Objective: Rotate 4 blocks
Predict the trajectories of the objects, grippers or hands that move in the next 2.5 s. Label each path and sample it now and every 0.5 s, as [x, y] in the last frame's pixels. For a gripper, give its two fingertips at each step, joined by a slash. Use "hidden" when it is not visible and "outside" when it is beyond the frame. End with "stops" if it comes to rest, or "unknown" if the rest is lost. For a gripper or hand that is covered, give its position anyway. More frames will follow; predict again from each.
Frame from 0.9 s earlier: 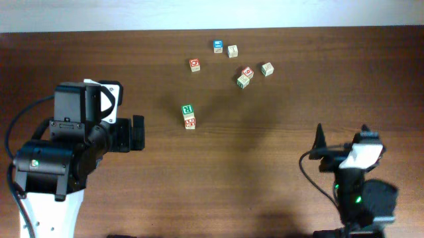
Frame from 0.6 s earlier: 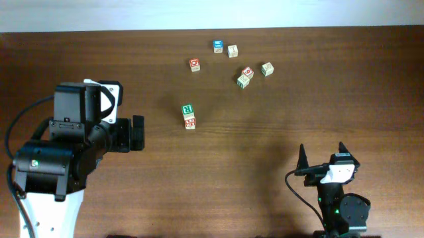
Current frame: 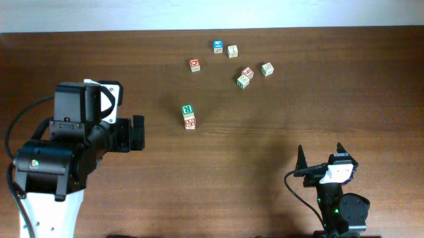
robot's left gripper: [99, 123]/[141, 124] [80, 128]/[123, 126] [94, 152]/[132, 150] stops

